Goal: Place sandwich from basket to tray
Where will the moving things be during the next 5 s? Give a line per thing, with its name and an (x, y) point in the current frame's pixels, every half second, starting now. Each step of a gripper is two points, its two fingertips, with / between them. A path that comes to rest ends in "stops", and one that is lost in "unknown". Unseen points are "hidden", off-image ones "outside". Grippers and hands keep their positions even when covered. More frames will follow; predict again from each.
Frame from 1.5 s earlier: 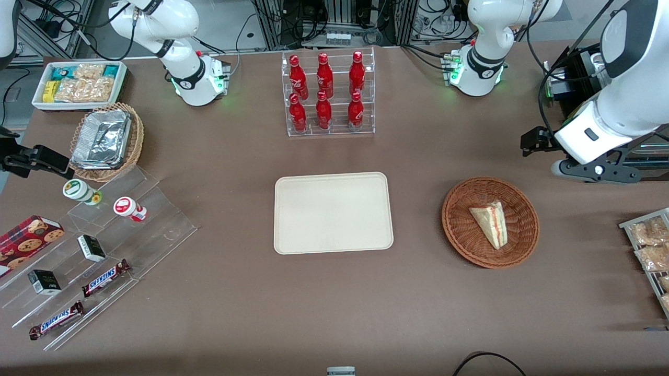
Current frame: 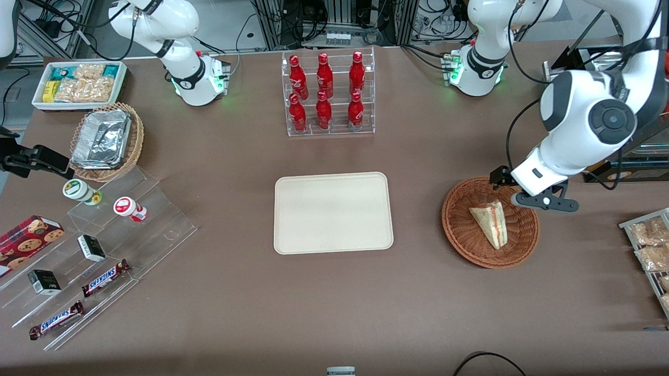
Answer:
triangular sandwich: (490, 223) (490, 223) (490, 223) (490, 223) (490, 223) (490, 223) (491, 222) (472, 217) (419, 214) (367, 212) (339, 211)
gripper: (496, 187)/(530, 192) (487, 198)/(519, 200) (486, 209)/(514, 201) (483, 212)/(509, 202) (479, 215)/(503, 205) (485, 213)/(493, 209) (490, 211)/(495, 209) (475, 205)/(480, 203) (413, 193)/(418, 192) (358, 190)/(363, 190) (332, 192)/(336, 191)

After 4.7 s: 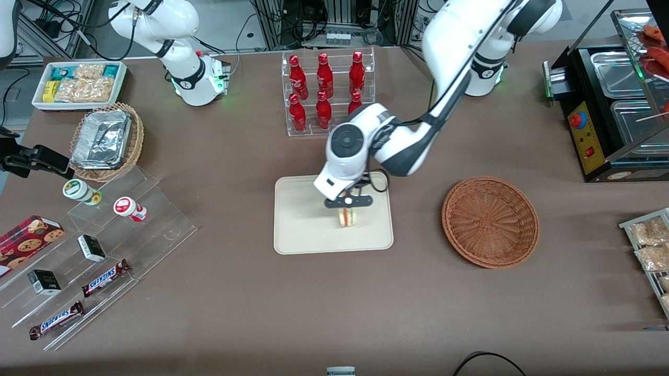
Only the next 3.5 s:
triangular sandwich: (347, 211) (336, 211) stops
gripper: (344, 190)/(348, 189) (330, 194)/(334, 193) (326, 197)/(335, 195) (314, 196)/(343, 191) (353, 198)/(385, 193) (417, 206)/(451, 204) (476, 191)/(512, 193) (522, 154)/(562, 159)

